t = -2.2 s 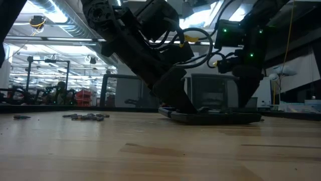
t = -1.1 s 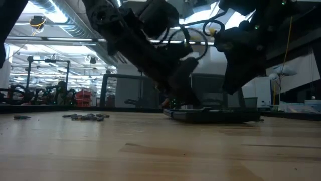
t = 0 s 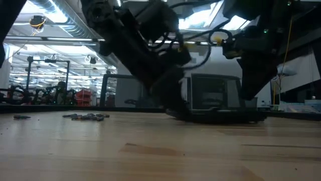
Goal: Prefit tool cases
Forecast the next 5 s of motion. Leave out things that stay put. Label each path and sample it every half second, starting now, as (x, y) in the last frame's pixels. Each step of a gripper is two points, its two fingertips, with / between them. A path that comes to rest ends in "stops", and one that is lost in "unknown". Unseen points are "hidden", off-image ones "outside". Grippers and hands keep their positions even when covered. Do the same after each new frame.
black plastic tool case: (216, 116) (215, 116) (215, 116) (215, 116) (215, 116) (218, 116) (226, 116) (225, 112) (205, 113) (205, 113) (207, 117)
robot's left gripper: (189, 116)/(189, 116) (202, 85)/(202, 85) (225, 95)/(225, 95) (217, 107)/(217, 107) (216, 112)/(216, 112) (215, 112)/(215, 112) (214, 114)/(214, 114) (214, 117)/(214, 117) (218, 93)/(218, 93) (226, 110)/(226, 110) (226, 130)/(226, 130)
robot's right gripper: (241, 96)/(246, 99) (247, 99)/(250, 100) (244, 100)/(245, 102) (241, 99)/(243, 103) (241, 99)/(243, 103) (243, 111)/(243, 112) (246, 113)/(246, 113) (244, 101)/(244, 101) (233, 100)/(233, 100) (232, 101)/(232, 101) (217, 87)/(217, 87)

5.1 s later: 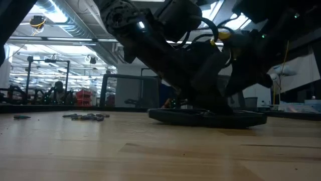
black plastic tool case: (207, 118) (187, 118) (187, 118) (191, 118) (194, 118) (198, 118) (198, 118) (198, 118) (195, 118) (193, 118) (196, 117)
robot's left gripper: (221, 130)/(221, 130) (214, 91)/(214, 91) (181, 74)/(181, 74) (168, 107)/(168, 107) (177, 113)/(177, 113) (191, 83)/(191, 83) (197, 84)/(197, 84) (147, 90)/(147, 90) (140, 105)/(140, 105) (150, 123)/(150, 123) (148, 121)/(148, 121)
robot's right gripper: (223, 93)/(223, 93) (224, 94)/(224, 94) (221, 102)/(226, 105) (222, 94)/(223, 100) (218, 109)/(218, 110) (222, 92)/(221, 93) (220, 97)/(221, 98) (209, 104)/(212, 105) (212, 109)/(214, 110) (217, 113)/(220, 114) (231, 116)/(234, 117)

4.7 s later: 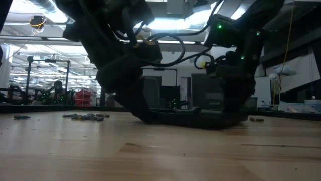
black plastic tool case: (192, 118) (199, 117) (196, 117) (199, 117) (197, 116) (196, 115) (194, 115) (193, 115) (190, 115) stops
robot's left gripper: (150, 124)/(150, 124) (146, 113)/(146, 113) (145, 79)/(145, 79) (176, 113)/(176, 113) (190, 117)/(190, 117) (190, 116)/(190, 116) (191, 115)/(191, 115) (191, 115)/(191, 115) (189, 117)/(189, 117) (186, 121)/(186, 121) (186, 122)/(186, 122)
robot's right gripper: (223, 115)/(226, 117) (231, 113)/(234, 115) (210, 78)/(213, 82) (208, 75)/(206, 79) (217, 98)/(213, 99) (213, 107)/(209, 106) (207, 99)/(204, 98) (211, 110)/(208, 109) (214, 114)/(214, 114) (210, 92)/(210, 92) (227, 107)/(228, 108)

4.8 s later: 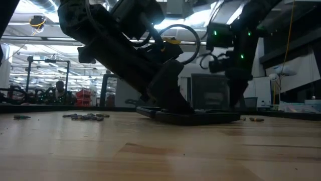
black plastic tool case: (189, 115) (189, 115) (188, 115) (188, 115) (187, 115) (185, 115) (179, 115) stops
robot's left gripper: (186, 122)/(186, 122) (186, 121)/(186, 121) (190, 116)/(190, 116) (190, 115)/(190, 115) (190, 115)/(190, 115) (190, 115)/(190, 115) (190, 116)/(190, 116) (189, 118)/(189, 118) stops
robot's right gripper: (230, 107)/(230, 107) (218, 90)/(216, 95) (208, 101)/(205, 101) (200, 102)/(199, 102) (199, 110)/(198, 109) (204, 112)/(204, 112) (200, 89)/(200, 89) (208, 96)/(209, 97) (206, 94)/(207, 95) (197, 85)/(194, 87) (195, 104)/(195, 104)

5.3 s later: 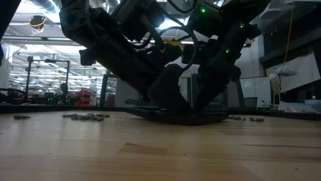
black plastic tool case: (178, 116) (184, 116) stops
robot's right gripper: (194, 111)/(194, 110) (192, 93)/(192, 93) (215, 99)/(215, 98) (206, 96)/(210, 100) (195, 99)/(194, 99) (195, 108)/(194, 107) (193, 107)/(193, 107) (193, 100)/(193, 100) (215, 94)/(215, 94) (209, 88)/(211, 94) (204, 100)/(200, 99)

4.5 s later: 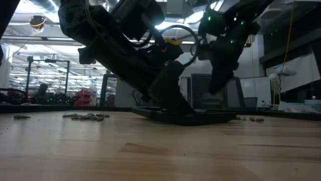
black plastic tool case: (184, 116) (184, 116) (184, 116) (182, 116) (178, 116) (177, 116) (181, 116) stops
robot's left gripper: (187, 121)/(187, 121) (187, 121)/(187, 121) (187, 121)/(187, 121) (187, 121)/(187, 121) (186, 122)/(186, 122) (185, 123)/(185, 123) (180, 111)/(180, 111) (151, 89)/(151, 89) (125, 73)/(125, 73) (144, 71)/(144, 71) (158, 80)/(158, 80)
robot's right gripper: (209, 88)/(211, 94) (204, 100)/(200, 99) (206, 105)/(199, 103) (202, 110)/(194, 108) (198, 106)/(191, 104) (201, 118)/(195, 117) (200, 109)/(200, 109) (219, 93)/(219, 93) (216, 100)/(216, 101) (209, 86)/(204, 89) (215, 98)/(215, 98)

